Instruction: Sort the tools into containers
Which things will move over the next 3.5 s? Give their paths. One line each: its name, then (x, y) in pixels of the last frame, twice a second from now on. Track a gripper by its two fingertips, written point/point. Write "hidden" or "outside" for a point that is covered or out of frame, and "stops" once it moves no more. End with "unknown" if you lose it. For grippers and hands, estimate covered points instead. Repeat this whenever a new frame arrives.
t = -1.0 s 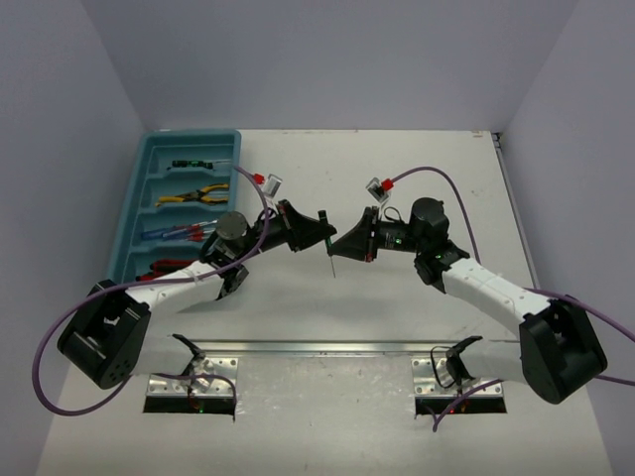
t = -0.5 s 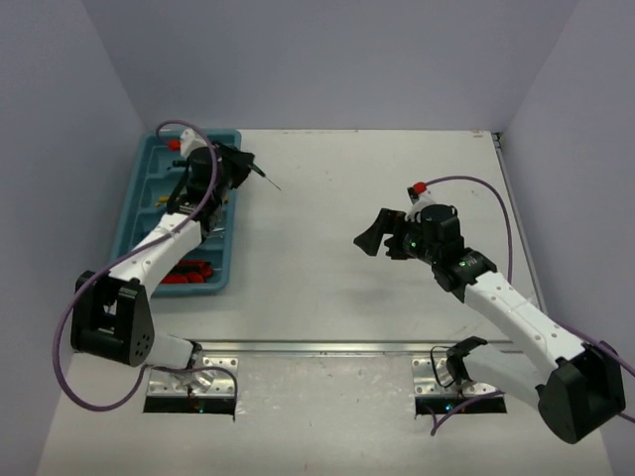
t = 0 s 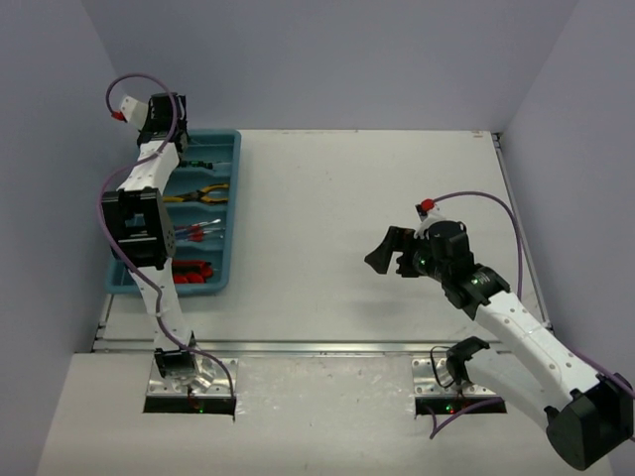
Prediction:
small black and green screwdriver: (183, 147) (186, 165) stops
robot's left gripper: (170, 128)/(171, 126) (169, 147)/(184, 121) (161, 139)/(188, 115) (168, 225)/(206, 220) (126, 245)/(170, 238) (123, 249)/(166, 238) (135, 242)/(176, 232) (137, 240)/(178, 230)
robot's right gripper: (367, 258)/(395, 260) (366, 262)/(393, 263) (387, 246)/(420, 245) (442, 250)/(483, 246) (472, 269)/(517, 265) (463, 265)/(507, 262) (452, 261)/(495, 257) (448, 261)/(490, 258)

